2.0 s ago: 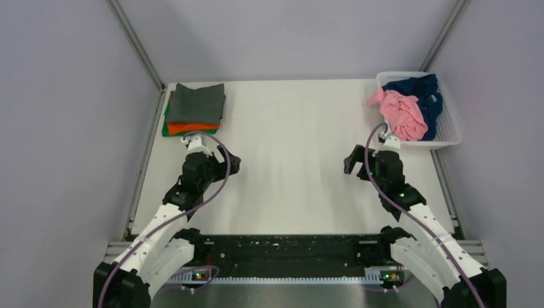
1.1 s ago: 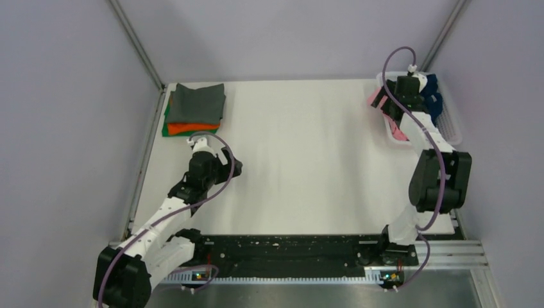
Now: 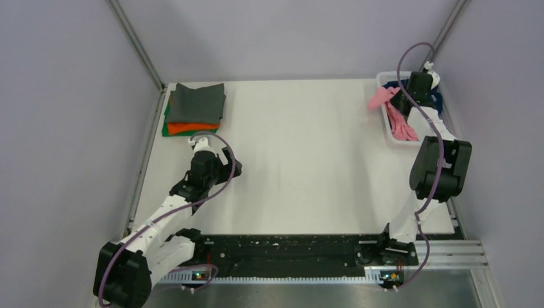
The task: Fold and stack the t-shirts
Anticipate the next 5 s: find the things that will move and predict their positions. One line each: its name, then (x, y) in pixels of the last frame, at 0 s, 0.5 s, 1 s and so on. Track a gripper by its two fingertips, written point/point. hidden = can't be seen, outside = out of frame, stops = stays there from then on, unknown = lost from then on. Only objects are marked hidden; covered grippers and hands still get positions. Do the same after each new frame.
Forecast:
pink t-shirt: (401, 113) (377, 30) (281, 127) (285, 173) (285, 173) (285, 173) (285, 173) (283, 173) (275, 163) (288, 135) (280, 154)
robot's left gripper: (220, 172)/(240, 164) (220, 172)/(241, 164) (218, 167)/(238, 160) (237, 166)/(256, 162) (282, 172)/(301, 173) (285, 178)/(295, 178) (292, 179)/(292, 179) (264, 158)/(264, 158) (227, 149)/(227, 149) (135, 130)/(135, 130) (142, 116)/(142, 116)
robot's right gripper: (395, 99)/(395, 100) (391, 7)/(391, 7) (299, 112)/(302, 112) (332, 153)/(356, 154) (334, 157)/(358, 159) (336, 157)/(360, 159) (325, 162)/(348, 162) (314, 169)/(323, 169) (317, 153)/(317, 153) (392, 95)/(392, 95) (407, 99)/(408, 99)

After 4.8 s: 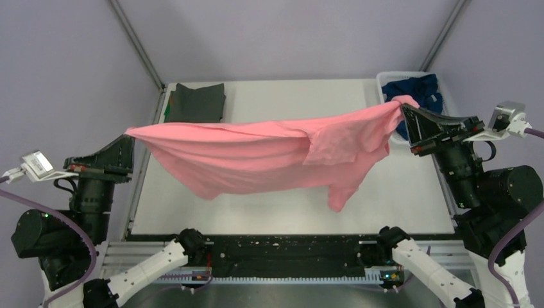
pink t-shirt: (276, 155) (287, 154) (299, 146) (299, 145) (299, 145) (299, 145) (299, 145) (298, 146) (298, 146) (293, 136) (308, 149)
robot's left gripper: (132, 130)/(132, 130) (186, 91)/(186, 91) (217, 103)/(229, 99) (208, 123)/(229, 113) (209, 188)/(227, 175) (219, 180)/(229, 171) (227, 168)/(227, 168) (223, 176)/(223, 176) (222, 176)/(222, 176) (214, 138)/(214, 138) (182, 104)/(182, 104)
robot's right gripper: (404, 101)/(405, 101) (378, 91)/(379, 92) (351, 100)/(359, 102) (347, 111)/(370, 117) (349, 155)/(369, 166) (351, 152)/(371, 164) (354, 157)/(374, 169) (347, 190)/(363, 197) (352, 185)/(353, 186) (368, 135)/(368, 135) (416, 89)/(417, 89)

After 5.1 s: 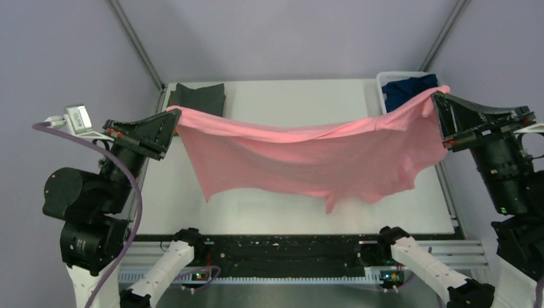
pink t-shirt: (314, 155) (304, 181) (294, 191) (294, 182) (294, 177) stops
robot's left gripper: (177, 107)/(177, 107) (172, 113)/(172, 113) (213, 132)/(213, 132) (222, 129)/(222, 129) (212, 118)/(226, 101) (238, 150)/(257, 138) (237, 161)/(257, 151) (234, 164)/(254, 154) (234, 165)/(254, 155) (228, 140)/(249, 130) (232, 137)/(251, 128)
robot's right gripper: (435, 89)/(436, 89) (441, 92)/(442, 92) (364, 113)/(364, 113) (346, 117)/(347, 117) (333, 106)/(353, 112) (325, 116)/(343, 123) (316, 119)/(332, 126) (313, 92)/(327, 102) (321, 93)/(338, 103) (330, 130)/(352, 137) (327, 127)/(348, 133)

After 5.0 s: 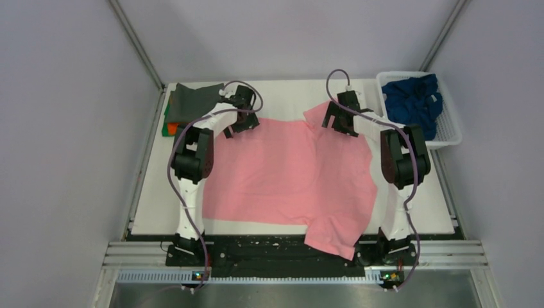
pink t-shirt: (295, 175) (303, 157) stops
robot's left gripper: (232, 136)/(251, 128) (235, 125)/(253, 116) (237, 123)/(257, 114) (207, 195)/(227, 181) (207, 207)/(218, 199) (211, 202)/(219, 195) (210, 198)/(218, 190) (215, 194)/(219, 191) (217, 192)/(217, 192) (213, 193)/(213, 193) (212, 196)/(212, 196)
robot's right gripper: (327, 126)/(348, 133) (333, 107)/(352, 114) (342, 105)/(364, 112) (356, 140)/(378, 150) (353, 149)/(375, 159) (353, 150)/(376, 160) (353, 150)/(376, 160) (353, 152)/(376, 162) (352, 159)/(375, 168) (332, 208)/(357, 206) (339, 230)/(356, 229)

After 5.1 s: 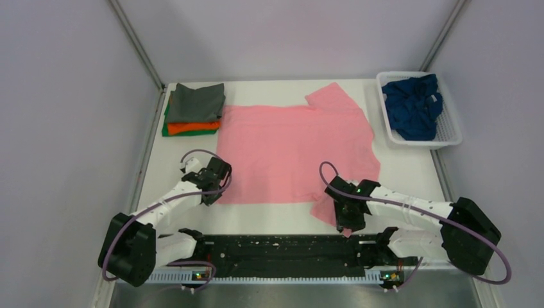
pink t-shirt: (301, 156) (300, 157) (299, 160) (296, 154) (296, 146) (297, 143) (297, 143) (297, 143) (299, 152) (303, 174) (300, 185)
robot's left gripper: (212, 196)/(212, 196) (211, 201)/(211, 201) (216, 199)/(216, 199) (218, 182)/(218, 182) (215, 167)/(215, 167) (211, 161)/(211, 161) (200, 158)/(217, 142) (219, 156)/(236, 141) (234, 165)/(250, 151) (234, 194)/(251, 179) (225, 208)/(243, 192)
robot's right gripper: (341, 230)/(351, 229) (349, 230)/(349, 230) (341, 222)/(342, 222) (335, 179)/(335, 179) (339, 155)/(339, 155) (343, 149)/(344, 149) (343, 128)/(363, 134) (330, 137)/(351, 143) (322, 160)/(343, 166) (330, 191)/(352, 198) (336, 184)/(359, 191)

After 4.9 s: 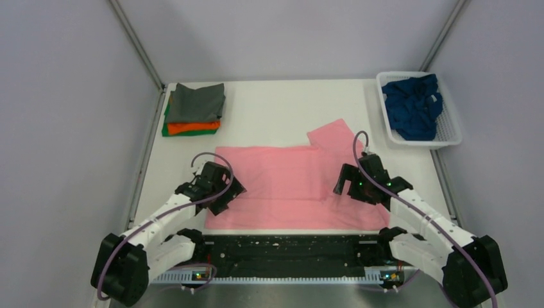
robot's left gripper: (227, 206)/(244, 190) (211, 178)/(230, 162) (209, 153)/(223, 142) (211, 153)/(219, 147) (215, 153)/(215, 153) (216, 154)/(216, 154) (216, 154)/(216, 154) (215, 154)/(215, 154) (214, 152)/(214, 152) (216, 156)/(216, 156) (213, 172)/(213, 172)
robot's right gripper: (335, 190)/(358, 197) (333, 148)/(357, 153) (329, 144)/(352, 149) (329, 143)/(351, 148) (330, 140)/(352, 144) (320, 112)/(338, 113) (322, 121)/(336, 122) (328, 122)/(334, 122) (333, 125)/(333, 126) (341, 130)/(342, 131) (355, 148)/(355, 148)

